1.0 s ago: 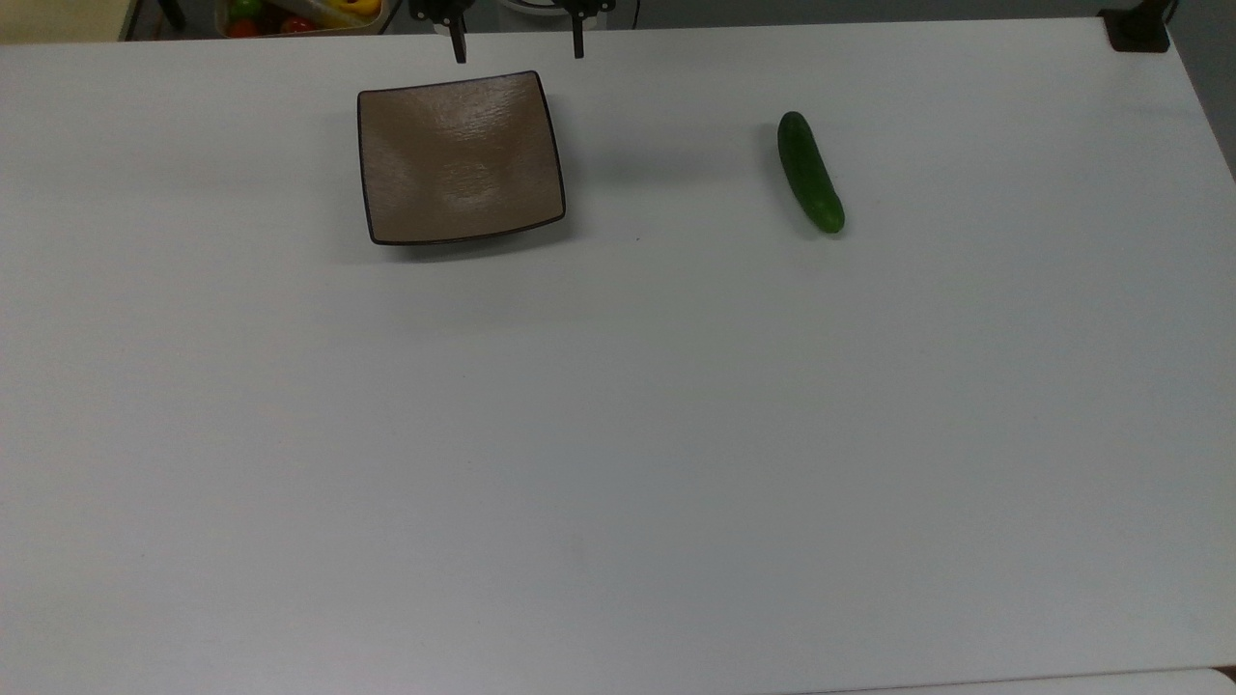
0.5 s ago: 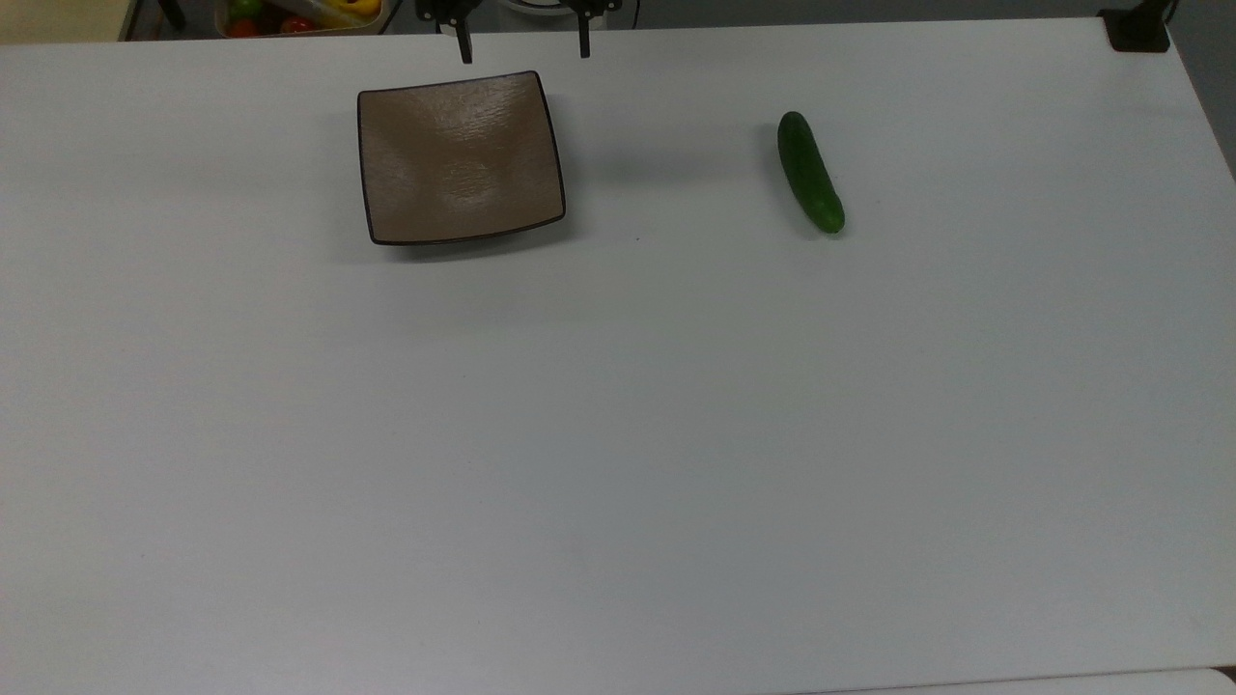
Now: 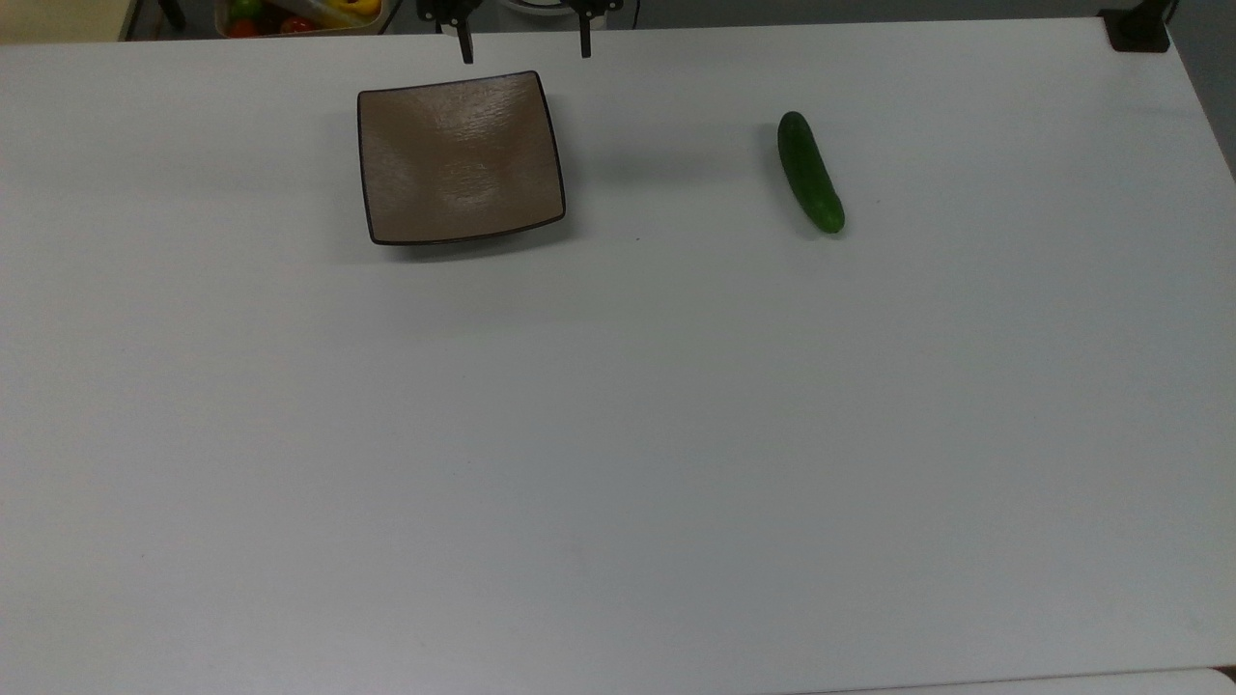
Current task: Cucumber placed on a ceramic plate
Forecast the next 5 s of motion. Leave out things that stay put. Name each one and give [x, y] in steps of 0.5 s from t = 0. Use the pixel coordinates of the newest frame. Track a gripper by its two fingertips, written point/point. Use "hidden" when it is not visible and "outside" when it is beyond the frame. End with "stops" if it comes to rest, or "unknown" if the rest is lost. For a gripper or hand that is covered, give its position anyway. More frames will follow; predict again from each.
green cucumber: [811, 172] [811, 172] [811, 172] [811, 172] [811, 172] [811, 172] [811, 172] [814, 172] [818, 173] [821, 153] [800, 89]
gripper: [473, 40]/[579, 34] [499, 41]/[605, 29] [666, 19]/[769, 3] [785, 15]/outside [826, 66]/[911, 47] [810, 117]/[886, 107] [791, 158]/[861, 148] [788, 177]/[850, 168] [800, 180]/[830, 175] [799, 168]/[832, 165] [794, 95]/[832, 92]

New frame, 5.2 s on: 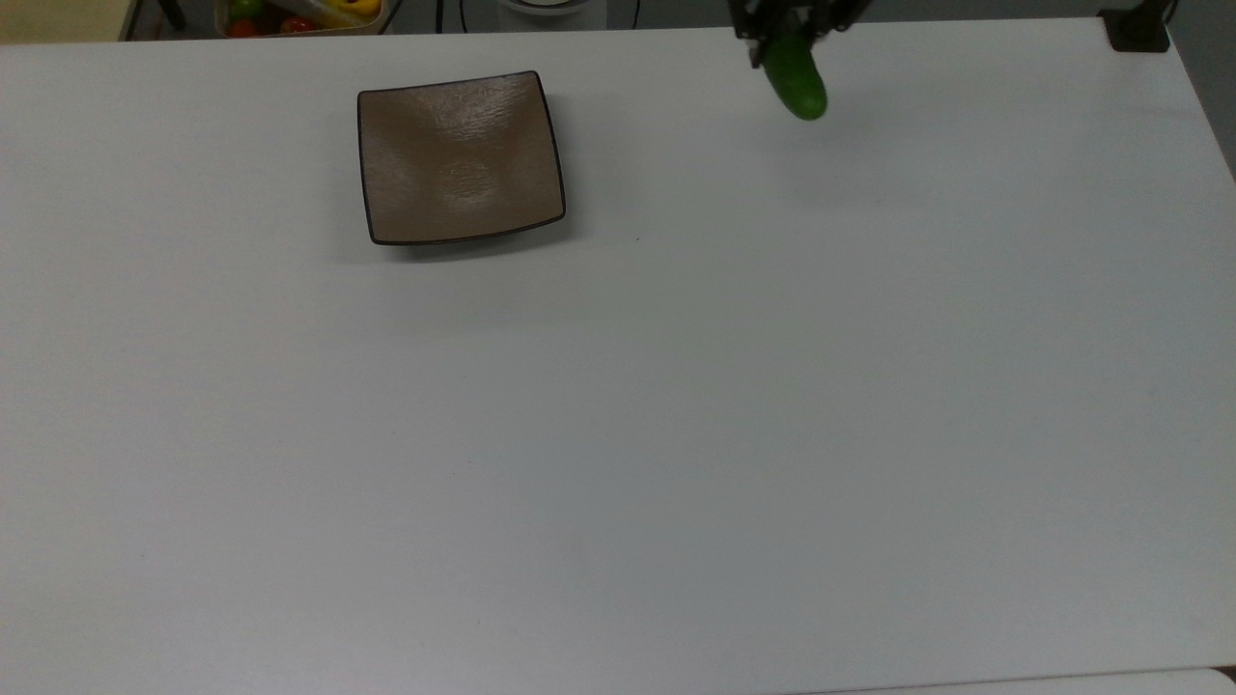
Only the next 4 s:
green cucumber: [786, 56] [646, 54] [515, 73] [476, 126] [466, 163] stops
gripper: [764, 58]/[804, 55] [614, 47]/[657, 43] [495, 63]/[536, 59] [461, 117]/[499, 116] [451, 167]/[487, 167] [435, 168]/[501, 166] [428, 105]/[519, 102] [463, 3]/[567, 6] outside

